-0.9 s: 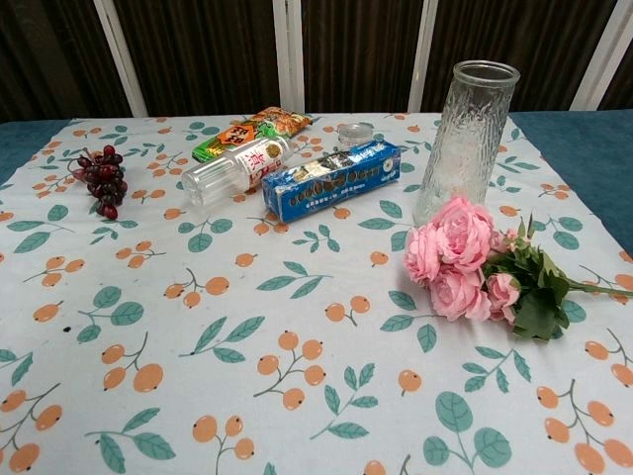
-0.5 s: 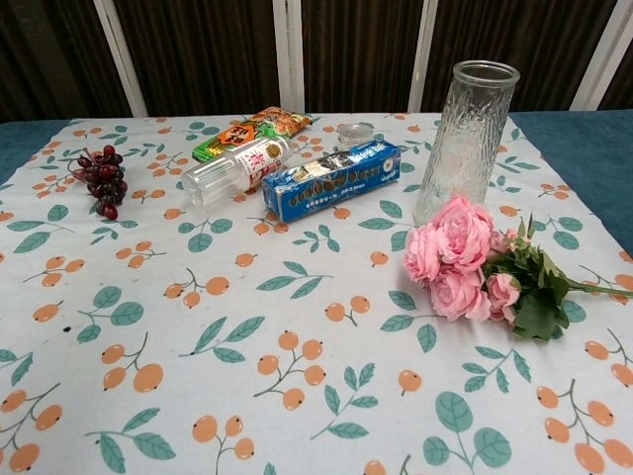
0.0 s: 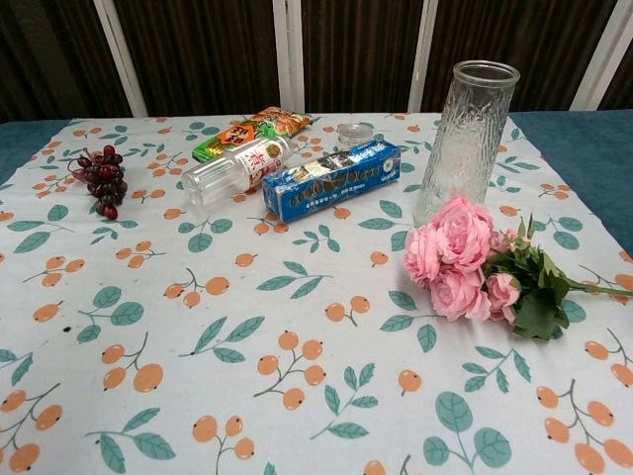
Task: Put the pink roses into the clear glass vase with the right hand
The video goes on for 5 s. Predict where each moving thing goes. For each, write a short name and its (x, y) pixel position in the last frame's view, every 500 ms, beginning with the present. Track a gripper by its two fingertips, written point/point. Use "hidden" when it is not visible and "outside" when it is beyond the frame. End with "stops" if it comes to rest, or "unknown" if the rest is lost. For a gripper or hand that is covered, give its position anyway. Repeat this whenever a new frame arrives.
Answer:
pink rose bouquet: (497, 271) (497, 271) (497, 271) (494, 271) (514, 236) (587, 75) hidden (532, 17) (519, 21) (530, 20) (532, 28)
gripper with orange fingertips: outside (557, 192)/(614, 305) (498, 218)/(546, 323) (491, 222)/(503, 313) (497, 210)/(505, 276) (564, 64)/(578, 122) outside outside outside outside (527, 0)/(521, 0)

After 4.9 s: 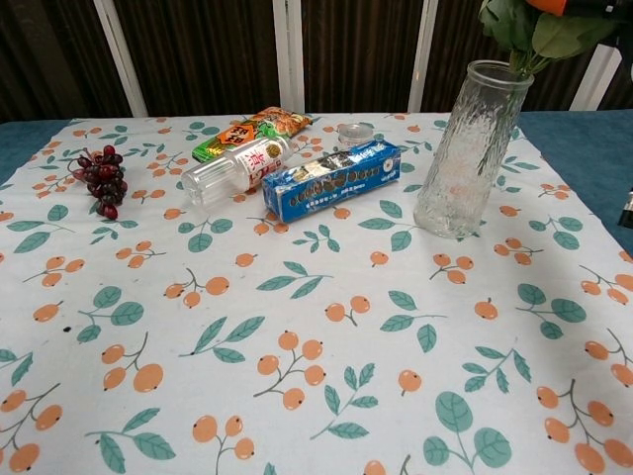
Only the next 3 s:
pink rose bouquet: (536, 28) (514, 30) (499, 33) (507, 40) (511, 39) (518, 38) (520, 38)
gripper with orange fingertips: (532, 0)/(526, 0) (508, 1)/(500, 2) (489, 5)/(480, 7) (492, 15)/(481, 24) (494, 16)/(477, 40) (507, 27)/(490, 68) (516, 38)/(501, 86)

